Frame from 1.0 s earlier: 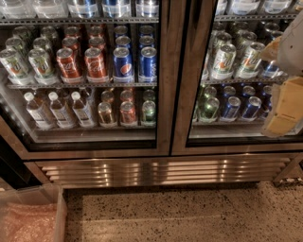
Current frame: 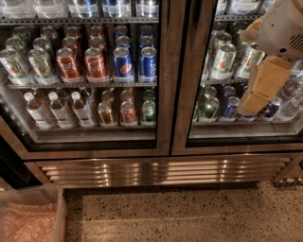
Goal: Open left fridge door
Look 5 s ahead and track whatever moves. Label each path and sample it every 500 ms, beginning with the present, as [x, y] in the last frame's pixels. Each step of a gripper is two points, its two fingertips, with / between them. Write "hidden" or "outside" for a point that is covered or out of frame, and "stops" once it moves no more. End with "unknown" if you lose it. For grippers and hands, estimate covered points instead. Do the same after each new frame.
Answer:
robot gripper with yellow fingers: [240, 112]/[241, 37] [222, 92]/[229, 21] [222, 90]/[230, 18] [204, 84]/[211, 14] [186, 78]/[193, 10] [176, 73]/[186, 7] [167, 68]/[180, 3] [165, 68]/[179, 4] [164, 65]/[179, 6] [163, 49]/[176, 14] [166, 35]/[172, 22]

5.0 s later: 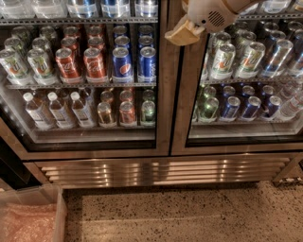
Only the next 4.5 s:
robot gripper with yellow fingers: [166, 35]/[172, 22] [167, 35]/[173, 22] [169, 33]/[175, 20] [169, 32]/[176, 19] [169, 34]/[177, 18] [169, 37]/[177, 18] [168, 37]/[176, 18] [168, 51]/[180, 9] [178, 76]/[183, 16] [197, 97]/[201, 28]

